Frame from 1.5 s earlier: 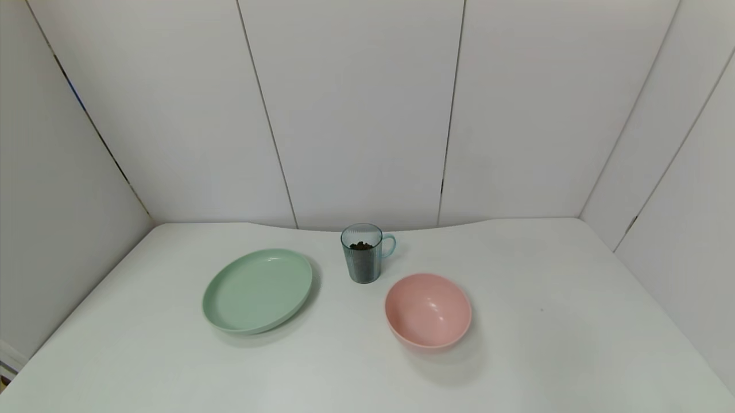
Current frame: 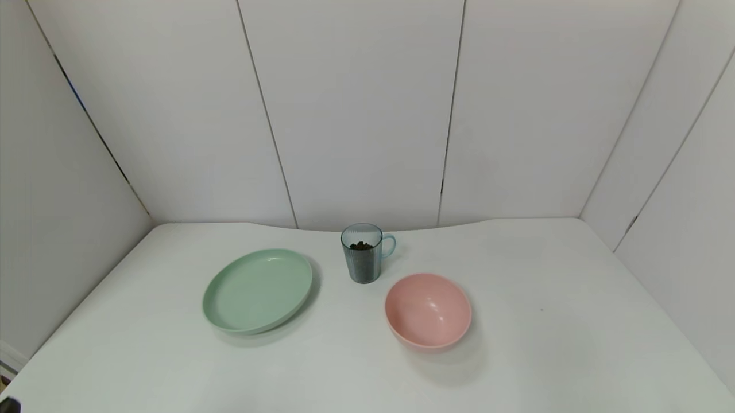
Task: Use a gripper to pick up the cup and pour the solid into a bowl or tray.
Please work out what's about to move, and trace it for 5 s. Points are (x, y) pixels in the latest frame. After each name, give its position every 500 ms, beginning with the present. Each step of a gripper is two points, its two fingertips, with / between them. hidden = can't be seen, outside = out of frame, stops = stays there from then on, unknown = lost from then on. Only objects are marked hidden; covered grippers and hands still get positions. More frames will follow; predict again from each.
robot's left gripper: outside/(3, 393) (86, 262)/(159, 281) (228, 251)/(277, 272) (296, 267)/(336, 288) (319, 264)/(357, 283) (328, 257)/(365, 275) (332, 267)/(369, 283) (338, 264)/(375, 277) (343, 254)/(381, 266) (345, 250)/(382, 262) (348, 248)/(384, 259)

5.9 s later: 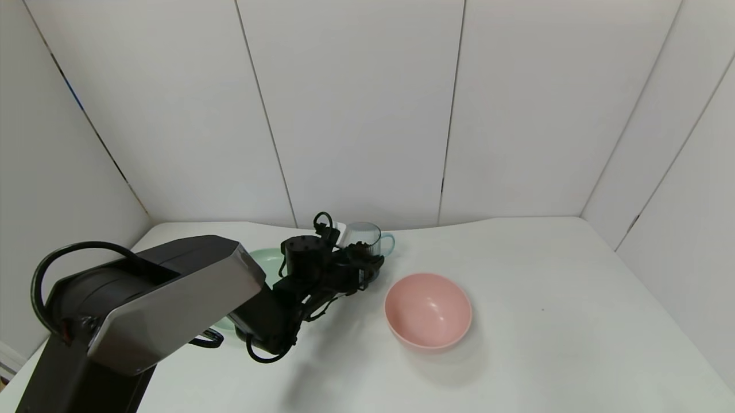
clear blue cup: (363, 251) (363, 240) (364, 229) (367, 229) (372, 233) (377, 239) (377, 241) (374, 243) (374, 247) (377, 247) (381, 249)
brown coffee beans: (362, 259) (360, 249) (360, 239) (361, 239) hidden hidden hidden hidden (369, 254) (373, 255) (378, 257)
robot's left gripper: (351, 249)/(378, 257) (335, 223)/(366, 233) (342, 220)/(372, 235) (345, 219)/(374, 240) (351, 217)/(377, 243) (359, 227)/(382, 257) (357, 228)/(375, 261) (355, 226)/(368, 262) (355, 227)/(365, 264) (359, 225)/(365, 263) (365, 226)/(367, 266)

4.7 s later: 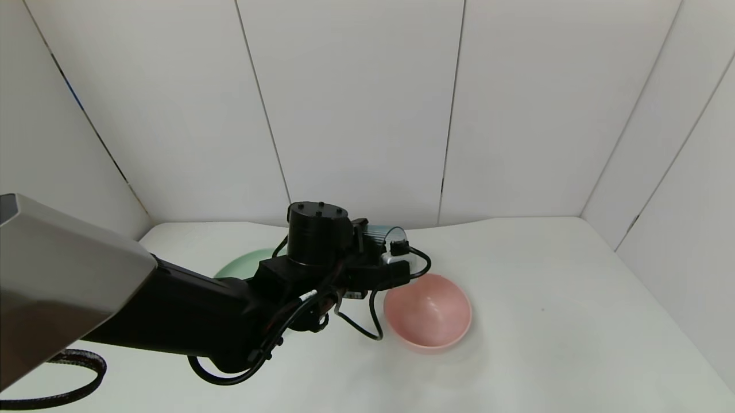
clear blue cup: (379, 247) (383, 250) (385, 251) (389, 256) (393, 258) (397, 259) (401, 261) (406, 265) (407, 265) (406, 260) (406, 255)
brown coffee beans: (374, 255) (379, 258) (382, 260) (389, 266) (397, 274) (412, 300) (422, 319) stops
robot's left gripper: (361, 224)/(365, 263) (365, 227)/(366, 266) (367, 227)/(366, 267) (371, 231)/(367, 271) (377, 229)/(371, 269) (381, 233)/(372, 272) (383, 233)/(373, 272) (386, 235)/(374, 274) (387, 236)/(375, 275) (386, 234)/(375, 273) (385, 227)/(378, 267)

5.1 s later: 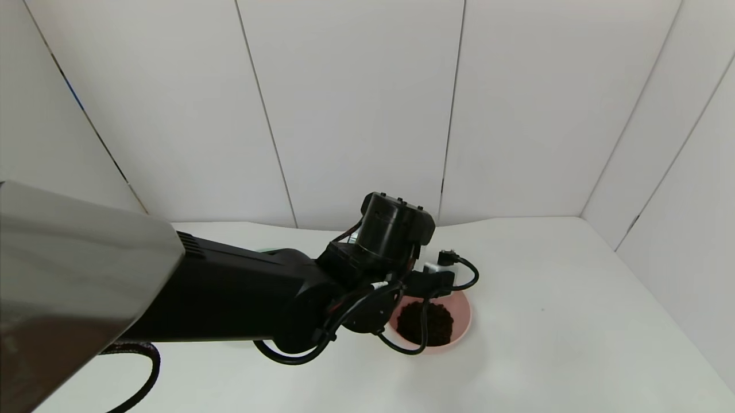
clear blue cup: (405, 254) (402, 255) (400, 252) (398, 243) (395, 238) (390, 236) (380, 233) (368, 228) (360, 227) (358, 233) (356, 239)
robot's left gripper: (383, 227)/(378, 267) (378, 233)/(378, 274) (378, 235)/(381, 276) (371, 230)/(388, 268) (367, 232)/(395, 264) (362, 234)/(396, 260) (350, 235)/(387, 255) (339, 222)/(377, 234) (336, 229)/(372, 238) stops

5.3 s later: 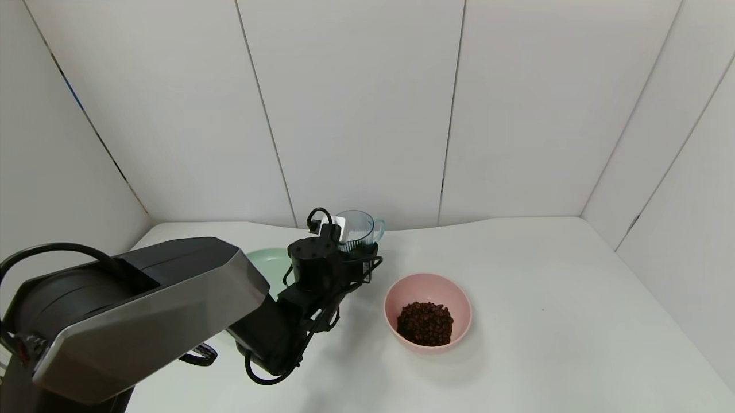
clear blue cup: (355, 242) (354, 259) (352, 266) stops
robot's left gripper: (337, 241)/(370, 244) (337, 258)/(369, 260) (333, 265)/(367, 268) (330, 268)/(370, 271) (327, 268)/(370, 273) (317, 258)/(365, 265) (305, 241)/(359, 253) (274, 222)/(335, 239) (173, 241)/(247, 269) outside/(75, 300) outside

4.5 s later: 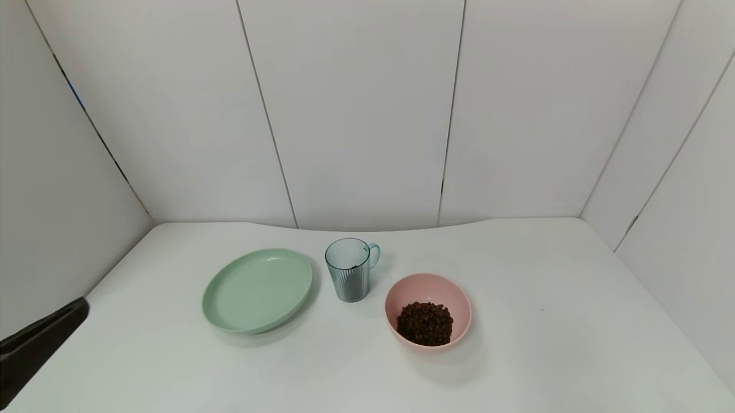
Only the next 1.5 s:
robot's left gripper: outside/(86, 296) outside outside outside

